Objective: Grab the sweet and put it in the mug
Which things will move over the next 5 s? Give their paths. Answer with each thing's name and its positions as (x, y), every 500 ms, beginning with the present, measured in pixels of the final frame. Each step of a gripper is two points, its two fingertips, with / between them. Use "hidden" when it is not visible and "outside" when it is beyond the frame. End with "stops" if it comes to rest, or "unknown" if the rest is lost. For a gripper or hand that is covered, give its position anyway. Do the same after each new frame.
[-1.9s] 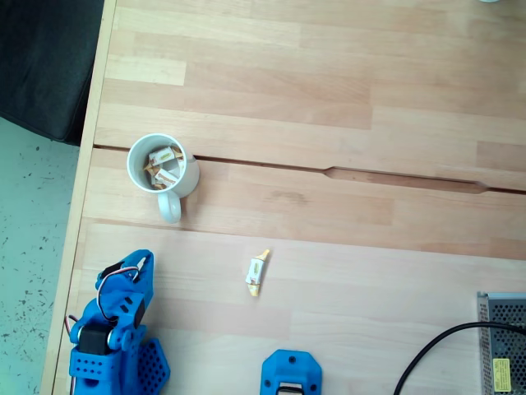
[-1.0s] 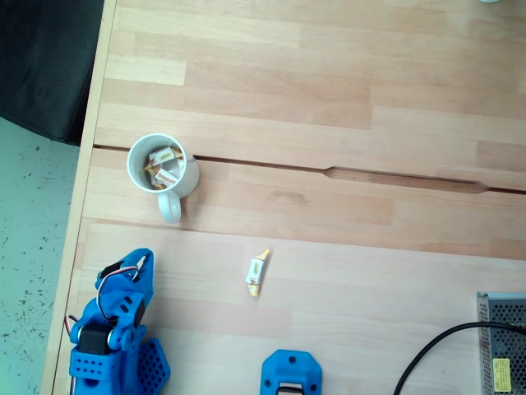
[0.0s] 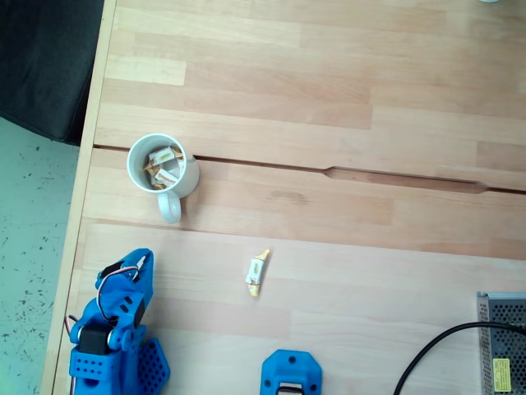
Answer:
gripper: (151, 248)/(151, 248) (128, 238)/(128, 238) (107, 227)/(107, 227) (118, 240)/(118, 240) (171, 262)/(171, 262) (219, 274)/(219, 274) (233, 287)/(225, 281) (249, 279)/(234, 267) (259, 273)/(244, 261) (267, 283)/(253, 270) (271, 271)/(257, 259)

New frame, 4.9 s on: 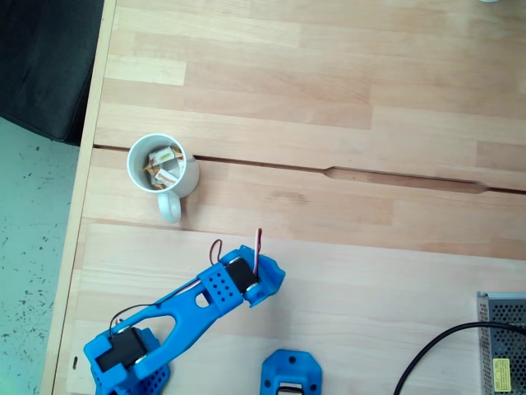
white and gold wrapped sweet: hidden hidden hidden (252, 273) (238, 267) (221, 259) (191, 226) (166, 191) (160, 178) (155, 165) (172, 171)
gripper: (272, 271)/(258, 259) (269, 271)/(255, 259) (263, 276)/(251, 262) (261, 277)/(249, 264) (261, 277)/(256, 272) (244, 271)/(239, 265) (197, 224)/(192, 217) (157, 185)/(151, 179) (161, 165)/(157, 158) (159, 164)/(150, 152) (159, 164)/(158, 164)

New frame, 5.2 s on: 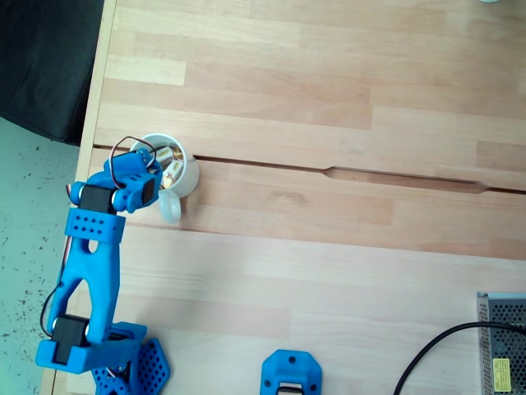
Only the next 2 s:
gripper: (158, 164)/(158, 164) (124, 201)/(124, 201) (119, 230)/(119, 230) (123, 241)/(123, 241) (122, 241)/(122, 241)

